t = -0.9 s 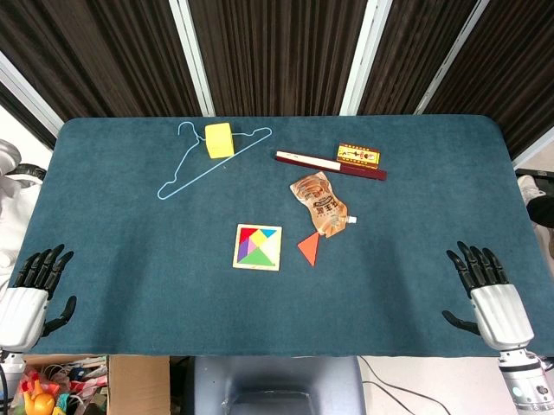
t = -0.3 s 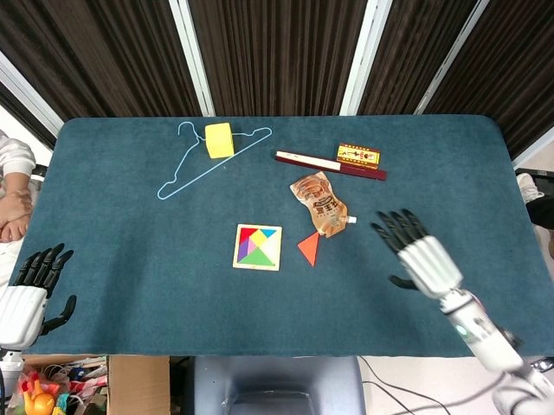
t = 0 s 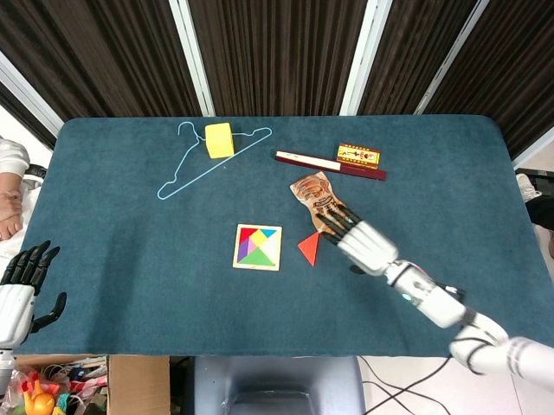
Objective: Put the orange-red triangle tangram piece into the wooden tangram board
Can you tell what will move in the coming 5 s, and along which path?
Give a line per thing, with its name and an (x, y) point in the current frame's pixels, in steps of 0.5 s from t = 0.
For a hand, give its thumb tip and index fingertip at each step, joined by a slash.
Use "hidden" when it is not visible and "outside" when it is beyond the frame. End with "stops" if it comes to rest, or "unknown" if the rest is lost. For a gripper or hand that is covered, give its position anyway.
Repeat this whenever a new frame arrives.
orange-red triangle tangram piece: (309, 248) (309, 248) (309, 248) (310, 248) (311, 249) (309, 248) (289, 244) hidden hidden hidden (269, 246)
right robot hand: (350, 267)/(321, 233) (306, 233)/(297, 214) (297, 236)/(285, 218) (296, 237)/(283, 219) (296, 238)/(283, 219) (293, 236)/(280, 217) (272, 232)/(257, 210) (257, 232)/(242, 209) (251, 233)/(236, 211) (251, 234)/(235, 213) (251, 236)/(235, 216)

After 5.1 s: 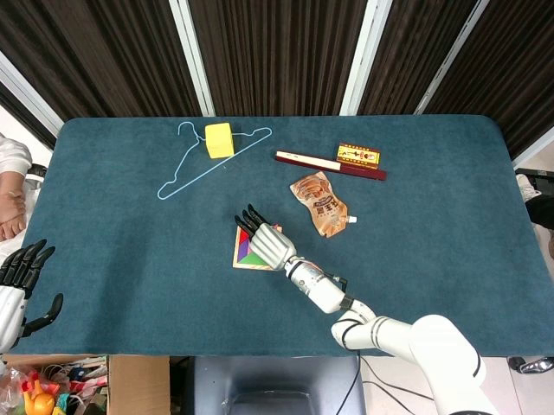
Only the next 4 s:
right robot hand: (251, 236)/(235, 217) (251, 239)/(235, 222) (255, 230)/(242, 206) (256, 230)/(244, 207) (255, 233)/(242, 210) (257, 233)/(245, 211) (257, 234)/(245, 213) (275, 240)/(262, 212) (351, 266)/(332, 217)

